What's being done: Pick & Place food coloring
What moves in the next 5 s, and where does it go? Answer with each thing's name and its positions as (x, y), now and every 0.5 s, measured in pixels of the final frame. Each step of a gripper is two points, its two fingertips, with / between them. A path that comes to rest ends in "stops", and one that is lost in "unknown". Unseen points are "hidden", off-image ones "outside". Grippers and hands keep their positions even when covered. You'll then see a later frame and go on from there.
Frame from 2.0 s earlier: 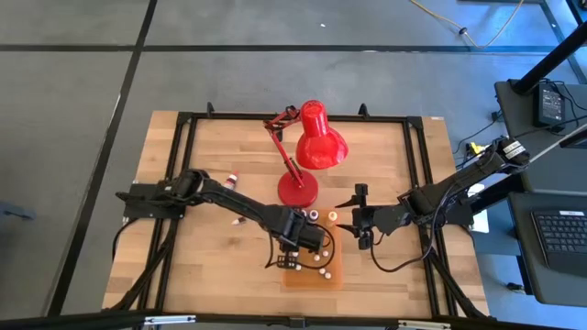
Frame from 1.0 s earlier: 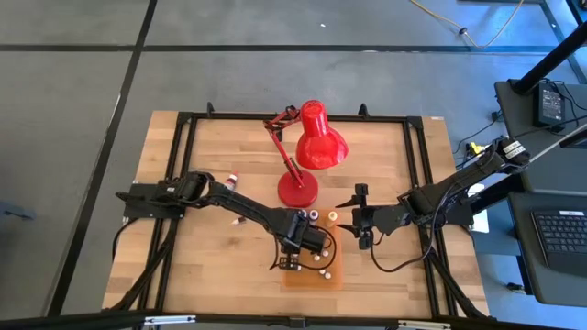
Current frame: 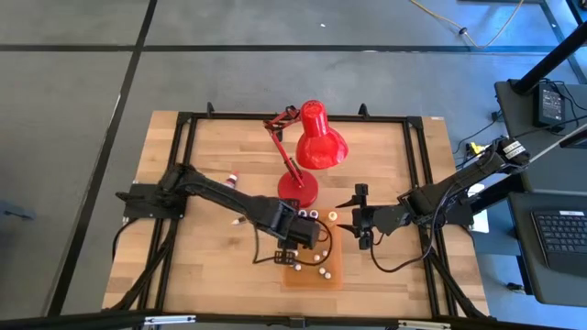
small purple dropper bottle: (238, 221) hidden hidden (238, 221) (238, 221) (238, 221) (239, 221) (239, 221) (239, 220) (242, 221) (257, 231)
robot's left gripper: (295, 233)/(294, 240) (300, 253)/(298, 260) (287, 238)/(286, 246) (249, 220)/(250, 227) (236, 217)/(237, 224) (237, 222)/(238, 228) (237, 221)/(239, 226) (237, 220)/(239, 226) (237, 221)/(239, 226) (237, 222)/(238, 224) (251, 228)/(252, 230)

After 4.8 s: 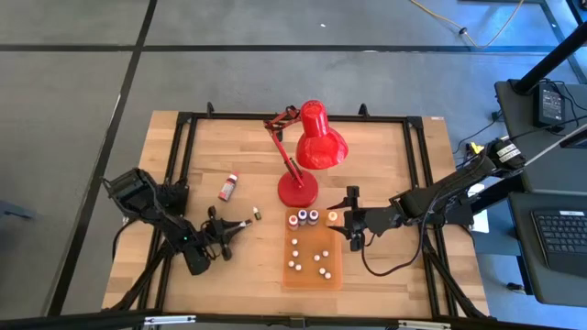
small purple dropper bottle: (245, 224) (274, 241) (286, 234) (296, 228) stops
robot's left gripper: (243, 225)/(244, 227) (271, 240)/(271, 242) (292, 227)/(292, 229) (294, 228)/(294, 231) (294, 228)/(294, 231) (294, 229)/(294, 232) (294, 226)/(294, 229) stops
robot's right gripper: (328, 226)/(327, 209) (328, 227)/(327, 211) (320, 239)/(317, 220) (309, 234)/(307, 216) (299, 239)/(296, 222) (298, 232)/(297, 227) stops

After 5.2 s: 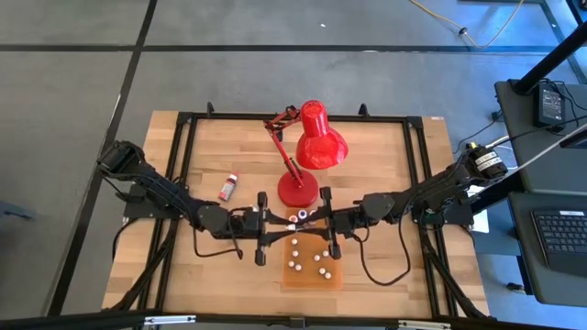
small purple dropper bottle: (293, 227) (292, 227) (293, 228) (297, 232) hidden hidden hidden hidden hidden (305, 255) (305, 255)
robot's left gripper: (295, 226)/(295, 231) (294, 226)/(294, 231) (294, 224)/(294, 228) (299, 234)/(299, 238) (307, 244)/(307, 247) (308, 249)/(307, 252) (306, 252)/(305, 255) (306, 251)/(305, 256) (304, 250)/(303, 255) (288, 235)/(287, 240) (251, 181)/(254, 185)
robot's right gripper: (296, 228)/(296, 223) (296, 229)/(296, 223) (296, 229)/(296, 222) (315, 222)/(314, 215) (332, 219)/(331, 212) stops

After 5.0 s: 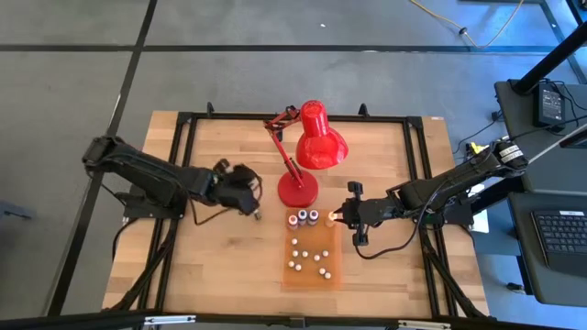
red food coloring bottle: hidden hidden (228, 187) hidden hidden hidden (284, 245) (284, 248) stops
robot's left gripper: (251, 181)/(254, 185) (234, 173)/(240, 178) (229, 175)/(241, 180) (226, 190)/(235, 195) (237, 208)/(241, 211) (279, 237)/(279, 243) (288, 246)/(287, 253) (288, 251)/(287, 257) stops
robot's right gripper: (334, 219)/(334, 213) (334, 219)/(334, 213) (334, 219)/(334, 213) (334, 219)/(334, 213) (333, 220)/(332, 214) (322, 242)/(319, 236) (308, 244)/(301, 230) (297, 251)/(287, 231) (296, 257)/(286, 241) (293, 256)/(285, 244) (291, 255)/(286, 247)

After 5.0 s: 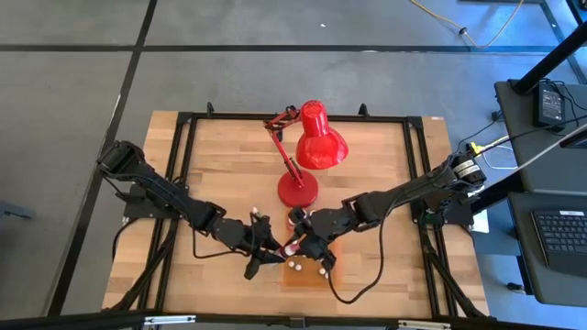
red food coloring bottle: (284, 252) (284, 252) (284, 252) (284, 252) (285, 253) (299, 245) hidden hidden hidden hidden hidden
robot's left gripper: (287, 253)/(286, 259) (287, 252)/(286, 259) (287, 254)/(285, 261) (287, 254)/(286, 260) (288, 251)/(286, 260) (278, 234)/(278, 250) (272, 218)/(273, 234) stops
robot's right gripper: (291, 255)/(286, 247) (290, 255)/(285, 247) (292, 256)/(285, 245) (291, 255)/(286, 248) (292, 255)/(287, 248) (302, 249)/(297, 242) (327, 228)/(325, 220) (328, 228)/(326, 220) (327, 229)/(324, 222) (327, 227)/(323, 218) (326, 224)/(322, 215)

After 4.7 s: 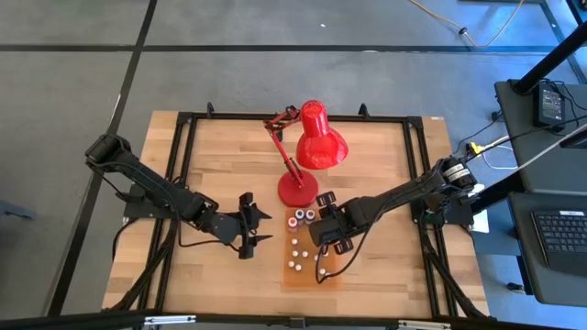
robot's left gripper: (272, 220)/(273, 235) (272, 220)/(273, 235) (276, 224)/(278, 239) (269, 217)/(269, 232) (261, 208)/(259, 219) (261, 211)/(257, 218) (258, 217)/(255, 222) (262, 224)/(261, 227) (275, 224)/(275, 228) (287, 243)/(287, 246) (283, 253)/(283, 257)
robot's right gripper: (327, 227)/(323, 218) (327, 222)/(323, 213) (338, 227)/(335, 217) (343, 226)/(340, 216) (339, 227)/(337, 216) (339, 227)/(336, 216) (338, 223)/(336, 212) (337, 223)/(335, 212) (327, 229)/(324, 218) (306, 240)/(303, 229) (291, 256)/(286, 246)

